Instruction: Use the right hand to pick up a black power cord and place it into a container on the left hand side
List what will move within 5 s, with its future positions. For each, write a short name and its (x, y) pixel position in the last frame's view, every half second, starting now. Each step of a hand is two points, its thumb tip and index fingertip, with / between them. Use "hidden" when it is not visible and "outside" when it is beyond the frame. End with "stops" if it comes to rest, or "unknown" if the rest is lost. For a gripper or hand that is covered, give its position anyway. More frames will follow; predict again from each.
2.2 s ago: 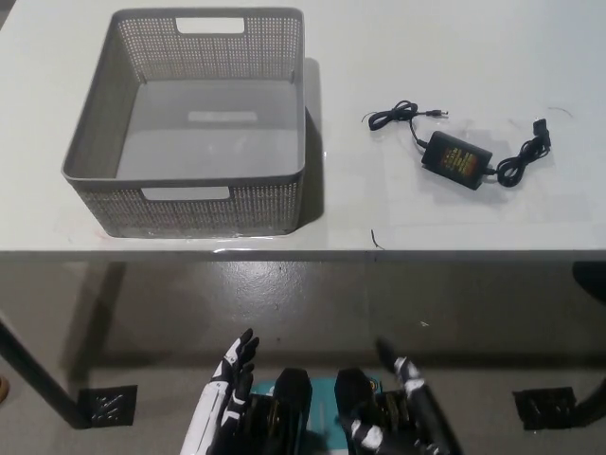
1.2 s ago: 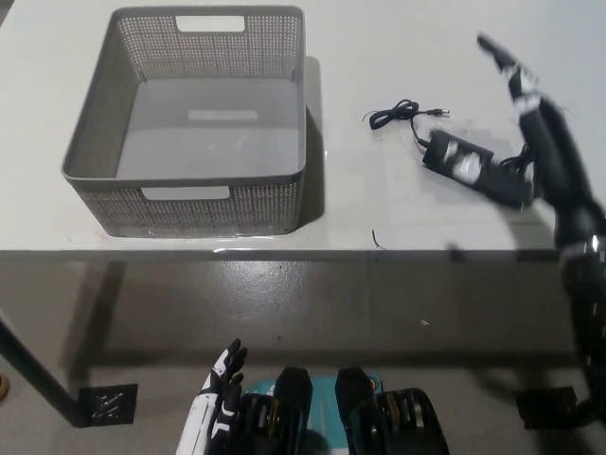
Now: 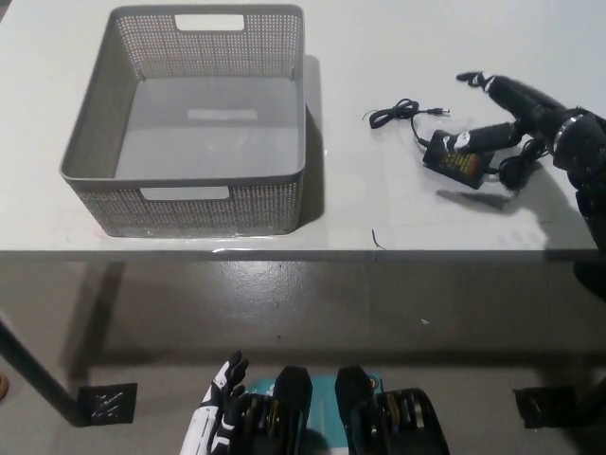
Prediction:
black power adapter with cord: (463, 152) (463, 152) (463, 152) (463, 152) (463, 152) (463, 152) (463, 152) (464, 151) (469, 141) (474, 101) (470, 45)
left robot hand: (236, 399)/(238, 352) (236, 399)/(238, 351) (237, 397)/(241, 350) (239, 397)/(242, 349) (242, 397)/(245, 349) (244, 388)/(247, 338) (248, 375)/(251, 324) (253, 364)/(255, 311) (254, 356)/(256, 302) (255, 352)/(257, 298) (254, 359)/(256, 305)
right robot hand: (443, 141)/(456, 78) (433, 183)/(456, 125) (432, 188)/(454, 132) (438, 168)/(460, 117) (454, 156)/(471, 111) (450, 174)/(473, 130) (437, 182)/(465, 135) (433, 176)/(454, 133) (442, 156)/(454, 120) (445, 106)/(459, 72) (435, 33)/(449, 5)

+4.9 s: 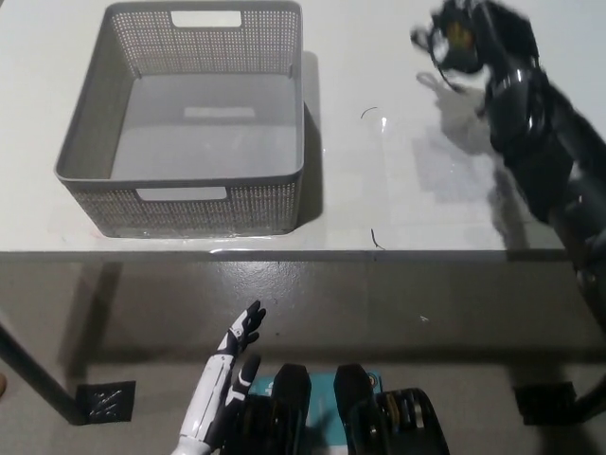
black power adapter with cord: (470, 45) hidden hidden (111, 16) (132, 66) (148, 130) (165, 179) stops
left robot hand: (256, 355)/(258, 300) (251, 370)/(253, 319) (254, 370)/(255, 319) (260, 371)/(260, 319) (268, 368)/(269, 315) (276, 362)/(276, 307) (278, 361)/(279, 304) (280, 362)/(281, 306) (278, 364)/(279, 309) (267, 359)/(266, 305) (246, 334)/(246, 283)
right robot hand: (435, 33)/(449, 5) outside outside (55, 16)/(80, 0) (83, 57)/(95, 28) (92, 110)/(106, 61) (90, 123)/(117, 33) (112, 75)/(144, 0) (230, 0)/(260, 0) (440, 100)/(511, 0) (410, 246)/(458, 156)

